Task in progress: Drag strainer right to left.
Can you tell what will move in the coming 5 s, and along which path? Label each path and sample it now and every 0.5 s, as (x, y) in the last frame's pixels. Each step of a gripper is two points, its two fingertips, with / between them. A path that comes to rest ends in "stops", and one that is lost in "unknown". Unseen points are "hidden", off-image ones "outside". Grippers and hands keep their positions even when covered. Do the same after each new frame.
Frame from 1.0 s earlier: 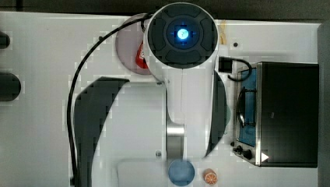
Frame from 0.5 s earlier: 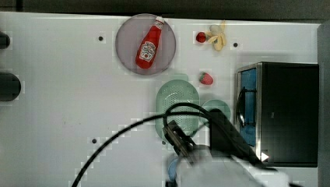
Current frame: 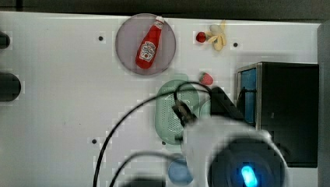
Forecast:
green oval strainer: (177, 111) (177, 111) (177, 111) (177, 111) (173, 110) (158, 109) (142, 112) (124, 111) (105, 110) (85, 108) (72, 106)
gripper: (205, 143)/(183, 113) (186, 133)/(175, 110) (179, 121)/(173, 98) (174, 121)/(171, 101) (158, 122)/(155, 102) (146, 124)/(143, 104) (127, 125)/(125, 104) (111, 126)/(110, 106) (94, 121)/(93, 101) (75, 120)/(75, 100) (59, 119)/(61, 99)

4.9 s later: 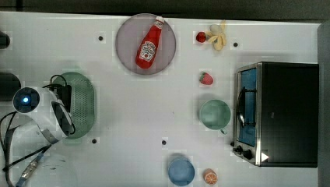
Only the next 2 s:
green oval strainer: (73, 105) (68, 110) stops
gripper: (61, 117)/(63, 96) (58, 123)/(59, 102) (64, 128)/(61, 105) (104, 97)/(86, 60) (251, 126)/(237, 86)

